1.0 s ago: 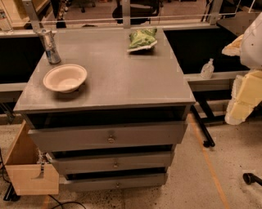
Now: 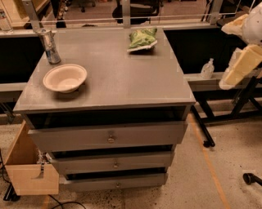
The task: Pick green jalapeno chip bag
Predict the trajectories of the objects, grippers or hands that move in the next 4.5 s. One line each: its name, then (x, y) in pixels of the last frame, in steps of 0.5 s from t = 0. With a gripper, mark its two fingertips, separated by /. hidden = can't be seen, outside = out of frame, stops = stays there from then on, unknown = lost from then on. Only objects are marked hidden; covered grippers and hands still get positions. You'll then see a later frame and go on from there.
robot gripper with yellow fingers: (223, 87)/(223, 29) (211, 74)/(220, 22) (205, 64)/(217, 18) (187, 58)/(204, 16) (173, 56)/(191, 18) (161, 56)/(179, 22) (152, 57)/(169, 25) (146, 57)/(159, 27) (144, 52)/(150, 33) (146, 46)/(148, 36)

